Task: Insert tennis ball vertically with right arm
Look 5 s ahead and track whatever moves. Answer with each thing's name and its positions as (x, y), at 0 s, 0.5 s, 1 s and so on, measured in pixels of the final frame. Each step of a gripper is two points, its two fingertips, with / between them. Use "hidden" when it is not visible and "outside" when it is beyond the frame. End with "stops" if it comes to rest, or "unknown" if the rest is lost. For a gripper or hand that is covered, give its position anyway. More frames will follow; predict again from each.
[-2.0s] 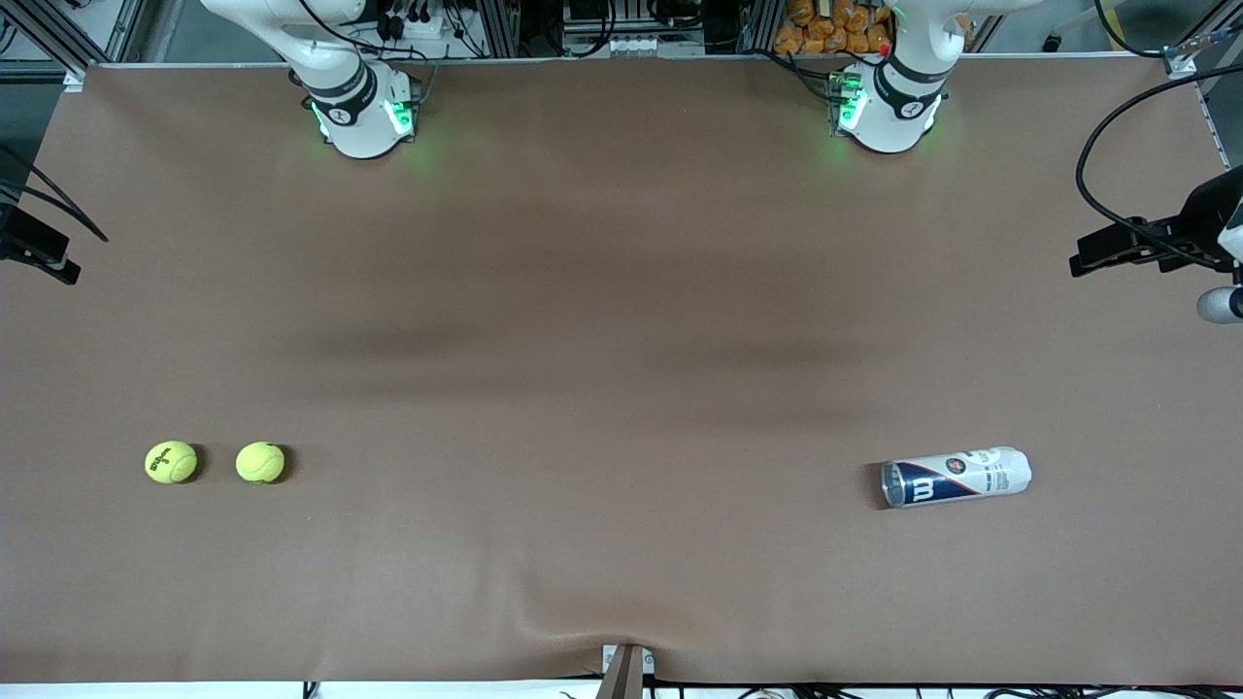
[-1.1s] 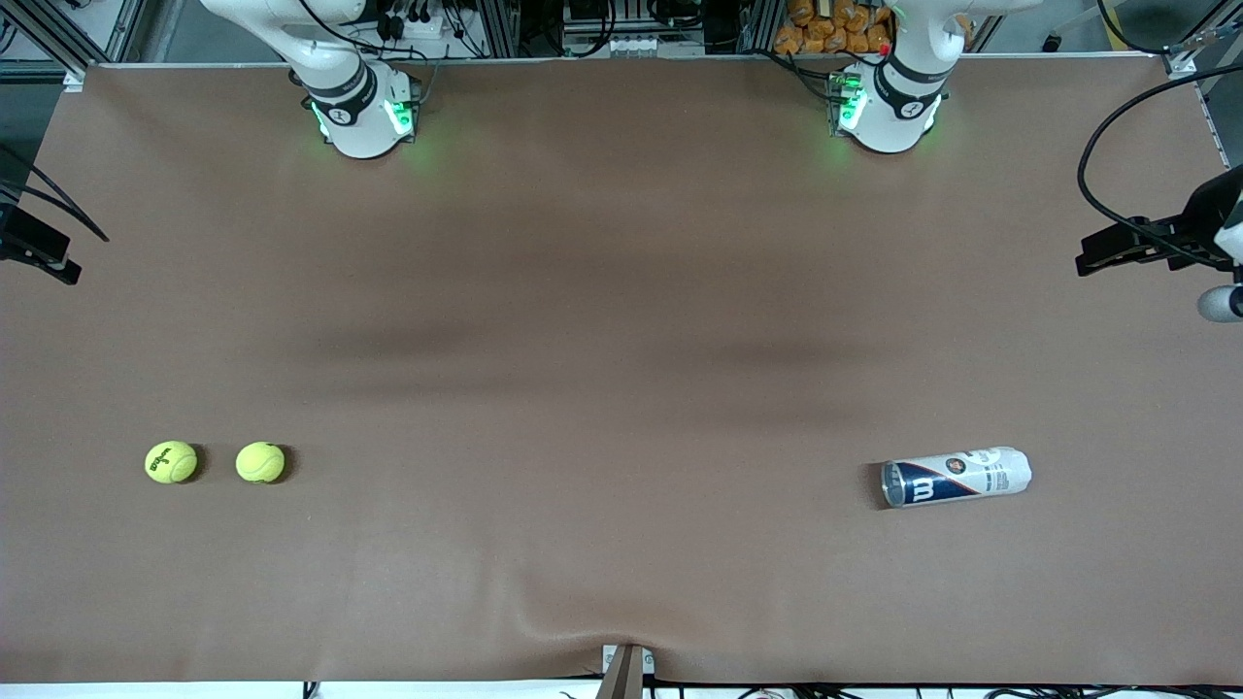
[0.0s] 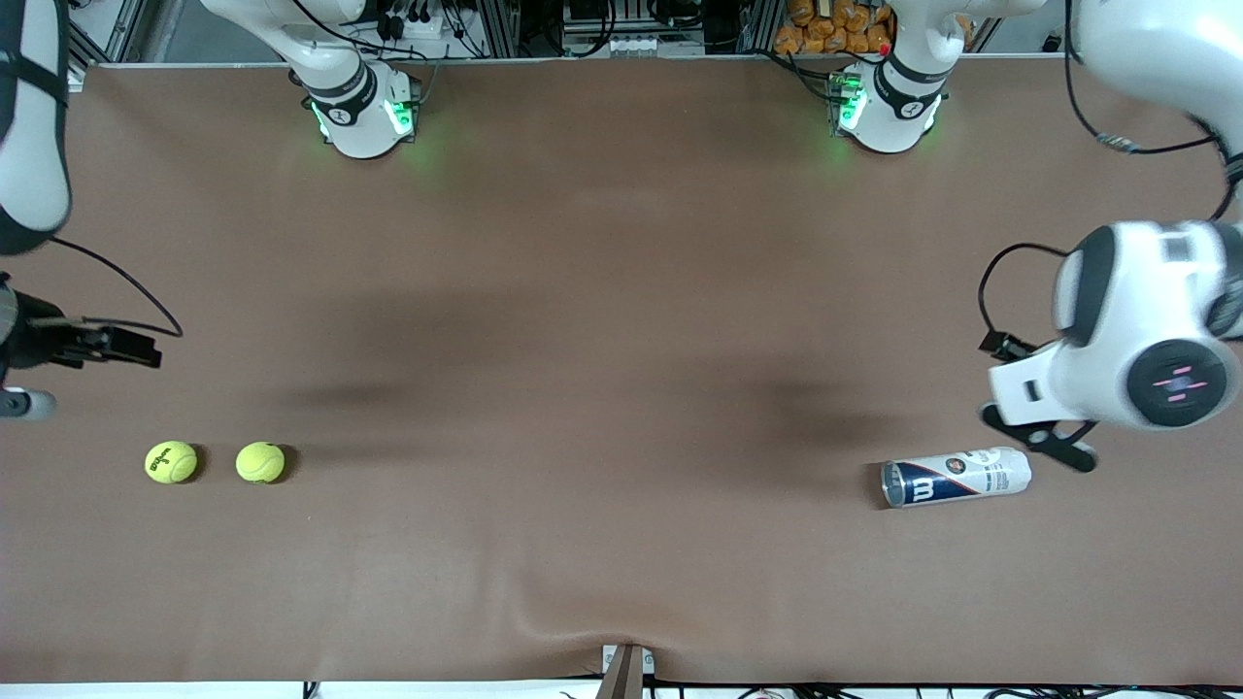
plain yellow tennis ball: (260, 462) (260, 462) (260, 462) (260, 462) (260, 462) (260, 462) (259, 462) (239, 462) (186, 448) (124, 408) (89, 376)
white and blue tennis ball can: (956, 476) (956, 476) (956, 476) (956, 476) (955, 476) (953, 476) (949, 477) (924, 479) (873, 477) (786, 470) (690, 462)
robot's left gripper: (999, 355)/(1064, 387) (996, 425)/(1029, 480) (987, 437)/(1011, 491) (982, 436)/(1004, 489) (977, 441)/(996, 493) (976, 447)/(992, 492) (975, 453)/(989, 495) (951, 461)/(964, 503) (884, 451)/(900, 493) (783, 439)/(801, 482) (682, 442)/(706, 486)
robot's right gripper: (86, 362)/(157, 361) (139, 418)/(203, 417) (184, 445)/(242, 444) (210, 450)/(264, 449) (224, 461)/(276, 461) (233, 461)/(284, 461) (241, 462)/(280, 462) (231, 463)/(268, 463) (167, 447)/(209, 447) (107, 410)/(155, 409) (63, 369)/(116, 368)

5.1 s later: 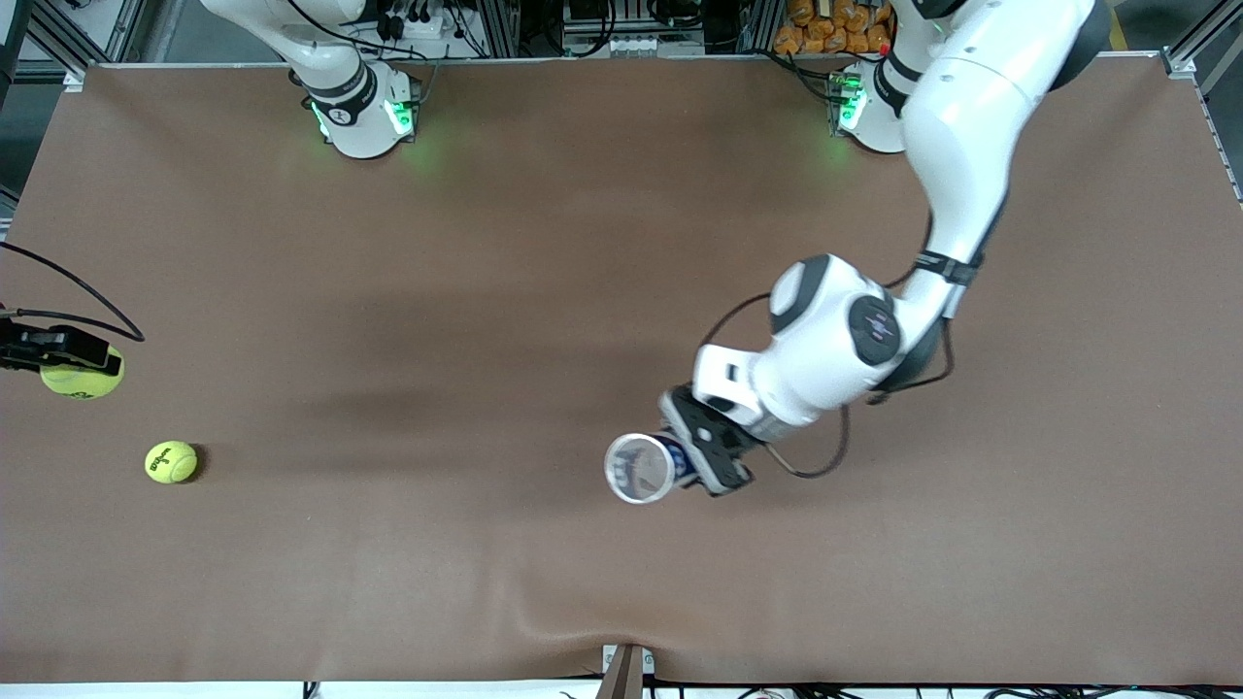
plain yellow tennis ball: (82, 369) (118, 370) (155, 371) (251, 361) (363, 359) (447, 366) (523, 374) (539, 387) (544, 393) (549, 400) (550, 402)
white and blue tennis ball can: (664, 460) (615, 435) (565, 410) (550, 399) stops
robot's left gripper: (652, 439)/(678, 482) (570, 427)/(599, 466) (534, 411)/(563, 444) (537, 401)/(564, 430) stops
robot's right gripper: (63, 368)/(116, 367) (68, 368)/(120, 368) (114, 367)/(164, 373) (231, 353)/(277, 371) (350, 349)/(392, 373) (459, 345)/(497, 371) (511, 355)/(547, 379) (525, 369)/(560, 392) (517, 364)/(565, 396) (511, 360)/(559, 397) (407, 351)/(460, 390)

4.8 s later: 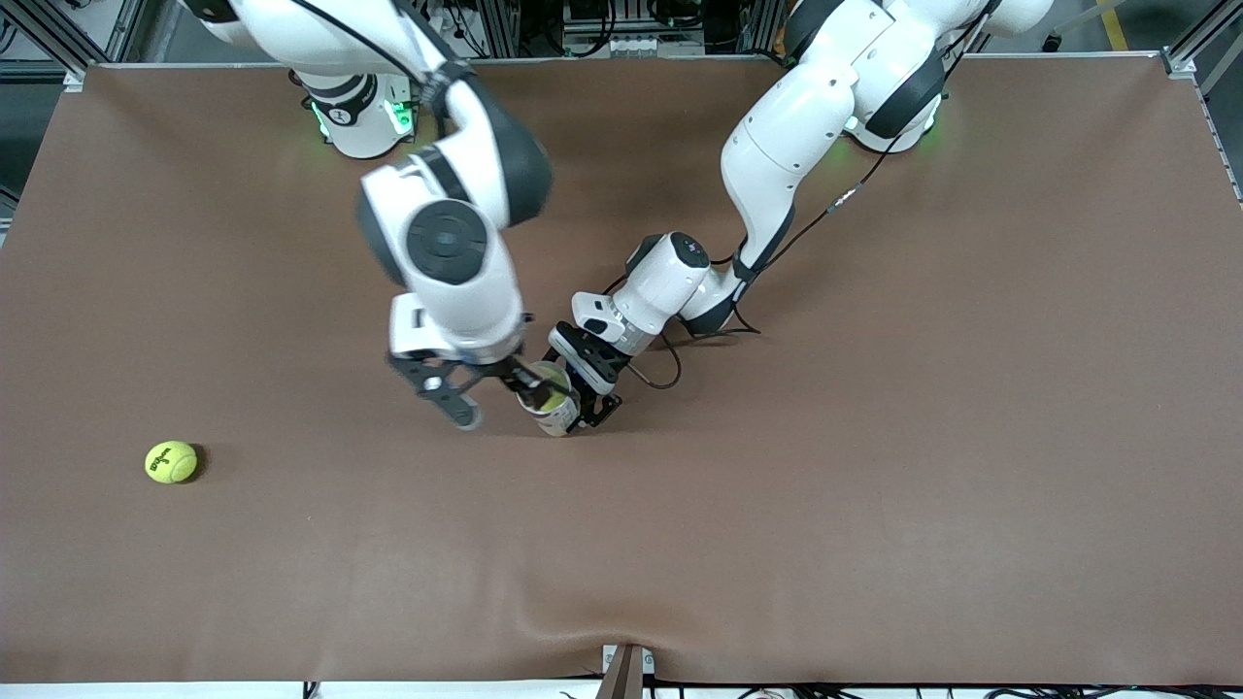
yellow tennis ball with black logo: (171, 462) (171, 462) (171, 462) (171, 462) (171, 462) (171, 462) (171, 462) (170, 463) (153, 460) (117, 431) (166, 394)
robot's right gripper: (476, 358)/(525, 398) (307, 347)/(369, 379) (138, 371)/(206, 390) (75, 397)/(139, 408) (118, 434)/(175, 441) (125, 454)/(181, 452) (137, 459)/(192, 456) (149, 462)/(187, 458) (136, 463)/(176, 459) (101, 431)/(145, 429) (142, 384)/(188, 390)

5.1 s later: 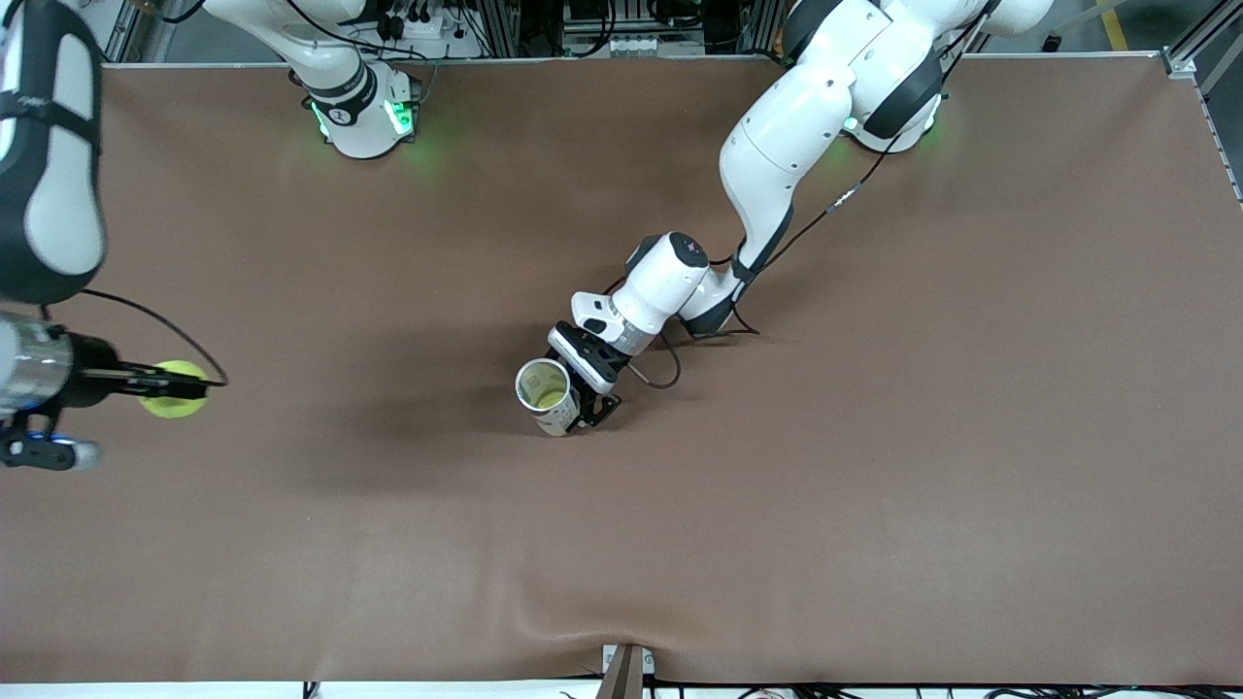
yellow tennis ball with black logo: (173, 390) (286, 377) (414, 383) (528, 390) (532, 390) (534, 388) (542, 391) (546, 392) (548, 392) (546, 394) (552, 406)
robot's right gripper: (156, 382)/(201, 389) (276, 361)/(319, 378) (439, 354)/(478, 378) (514, 373)/(548, 398) (517, 374)/(552, 398) (519, 370)/(554, 394) (514, 360)/(562, 395) (451, 344)/(503, 381) (247, 314)/(306, 350) (60, 311)/(124, 336) (40, 327)/(103, 350)

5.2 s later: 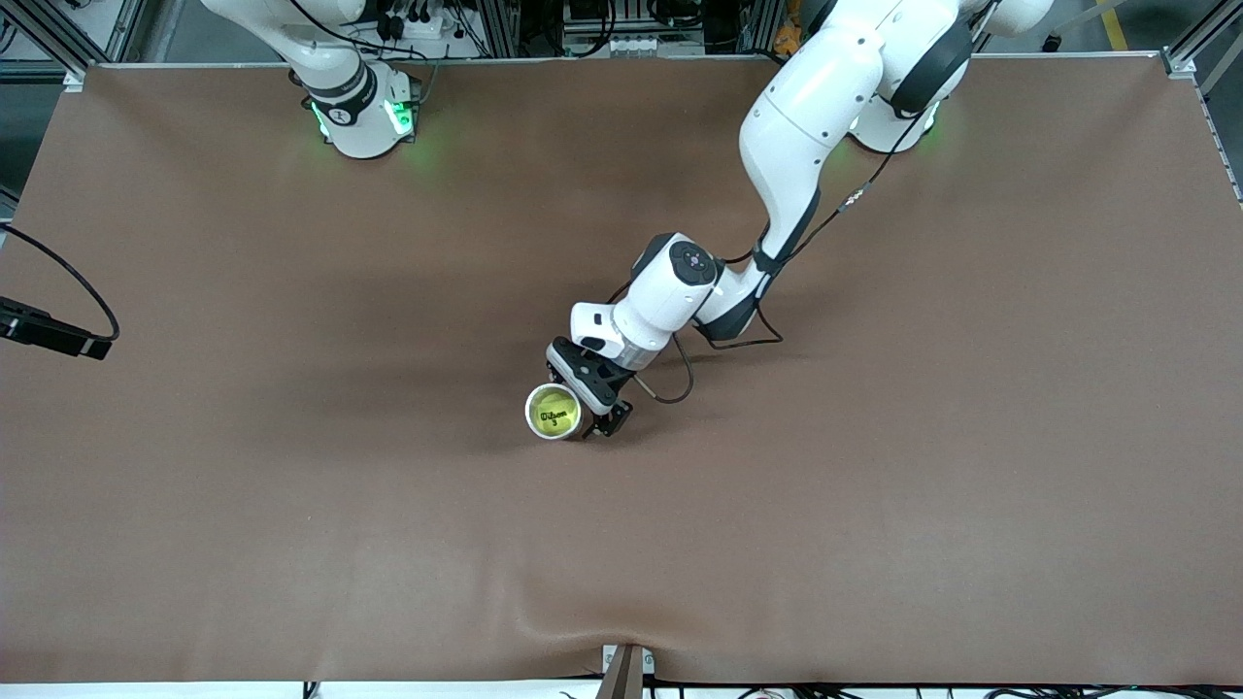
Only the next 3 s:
robot's left gripper: (549, 394)/(583, 434) (561, 372)/(596, 412) (592, 343)/(632, 381) (702, 348)/(753, 378) (860, 398)/(921, 413) (978, 382)/(1045, 380) (1044, 321)/(1119, 316)
robot's right gripper: (42, 327)/(105, 350) (53, 329)/(116, 350) (65, 331)/(130, 350) (80, 280)/(145, 296) (76, 266)/(144, 276) stops

